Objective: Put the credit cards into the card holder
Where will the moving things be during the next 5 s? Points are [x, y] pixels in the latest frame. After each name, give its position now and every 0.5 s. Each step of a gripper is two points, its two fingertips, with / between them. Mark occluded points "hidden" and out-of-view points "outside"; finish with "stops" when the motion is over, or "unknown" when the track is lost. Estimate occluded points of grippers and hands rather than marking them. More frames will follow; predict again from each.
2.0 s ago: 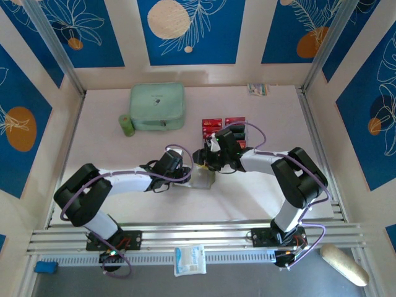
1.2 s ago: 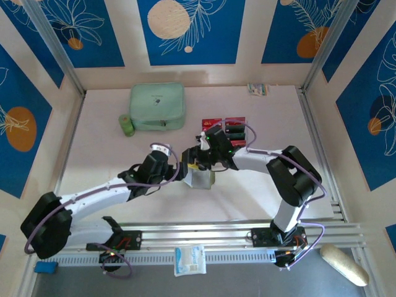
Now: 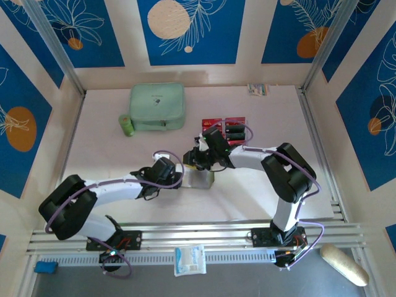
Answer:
robot's left gripper: [156, 175]/[177, 177] [155, 175]/[176, 177] [161, 169]/[182, 170] [158, 174]/[179, 176] stops
robot's right gripper: [183, 163]/[187, 165] [188, 171]/[188, 171] [187, 171]/[188, 171] [194, 157]/[194, 157] [205, 155]/[205, 155] [205, 151]/[205, 151] [192, 138]/[203, 137] [204, 129]/[214, 124] [211, 134]/[216, 129] [209, 138]/[214, 133] [210, 139]/[213, 134]

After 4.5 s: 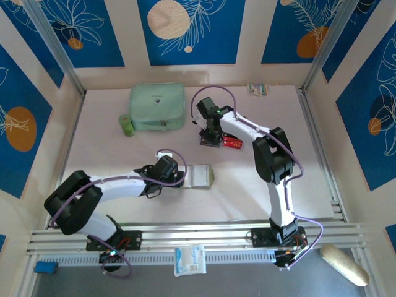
black credit card: [210, 140] [210, 140] [210, 140] [206, 139] [202, 132] [198, 154] [199, 166] [198, 169] [196, 169] stops
robot's right gripper: [209, 138]/[214, 133] [210, 139]/[214, 134] [211, 137]/[213, 135] [208, 137]/[209, 136] [203, 130]/[203, 129] [201, 150]/[202, 150] [203, 165]/[204, 166] [203, 165]/[203, 165] [201, 167]/[201, 168] stops

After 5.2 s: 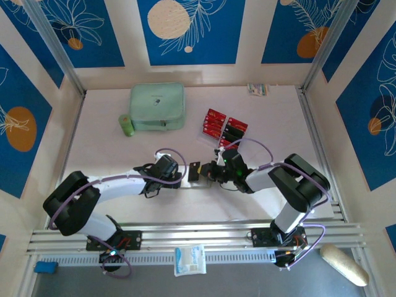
black credit card: [194, 171] [193, 174] [193, 175] [192, 176] [191, 176] [189, 176] [187, 176] [185, 176] stops
robot's right gripper: [199, 170]/[200, 171] [198, 172]/[198, 173] [199, 175]/[199, 176] [197, 176]/[197, 176] [195, 173]/[200, 174] [195, 173]/[196, 173] [188, 176]/[189, 176] [188, 175]/[189, 175] [189, 174]/[190, 174] [186, 175]/[186, 175] [185, 176]/[186, 176]

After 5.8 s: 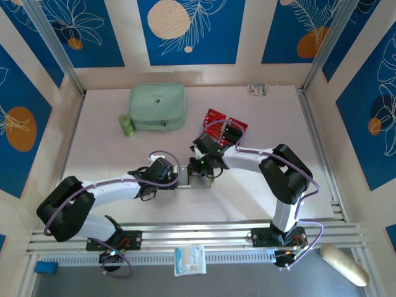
robot's left gripper: [151, 178]/[172, 178] [151, 178]/[172, 178] [151, 176]/[172, 176] [159, 167]/[180, 166] [161, 167]/[181, 164] [162, 165]/[182, 162] [169, 161]/[189, 159] [172, 167]/[193, 168] [171, 171]/[191, 173] [169, 173]/[188, 175] [169, 173]/[187, 175]
robot's right gripper: [190, 173]/[190, 173] [191, 175]/[191, 175] [189, 176]/[190, 176] [189, 176]/[189, 176] [186, 176]/[187, 176] [188, 173]/[189, 173] [199, 166]/[199, 166] [201, 167]/[201, 167] [199, 172]/[199, 172] [197, 171]/[198, 171] [195, 169]/[202, 171]

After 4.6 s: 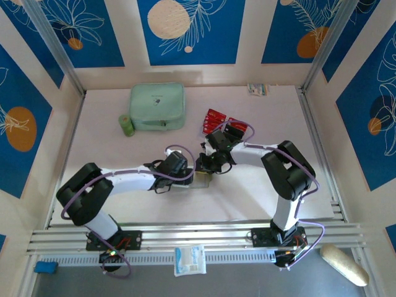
robot's left gripper: [169, 173]/[188, 175] [169, 173]/[187, 175] [169, 173]/[187, 175] [169, 173]/[187, 175] [165, 170]/[185, 170] [153, 168]/[174, 168] [150, 171]/[171, 170] [153, 176]/[174, 175] stops
robot's right gripper: [196, 170]/[199, 171] [194, 169]/[202, 171] [195, 167]/[205, 170] [194, 168]/[201, 170] [187, 166]/[197, 169] [173, 163]/[185, 167] [170, 166]/[181, 170] [169, 164]/[179, 169] [186, 149]/[197, 154] [220, 136]/[230, 135] [224, 143]/[231, 140]

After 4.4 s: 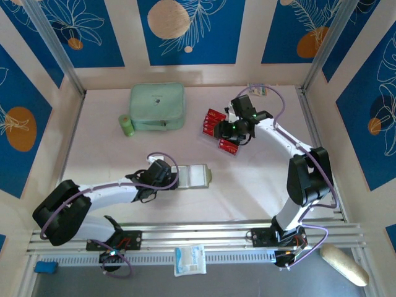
red credit card: [228, 147] [228, 147] [227, 148] [227, 148] [226, 149] [223, 148] [219, 146] [214, 147] [202, 159] [193, 168] [192, 169]
robot's right gripper: [217, 135]/[227, 136] [224, 142]/[231, 140] [227, 143]/[233, 140] [226, 143]/[228, 142] [223, 146]/[229, 142] [224, 145]/[225, 145] [221, 146]/[222, 146] [213, 140]/[213, 140] [203, 159]/[203, 159] [199, 165]/[199, 165] [198, 167]/[198, 167]

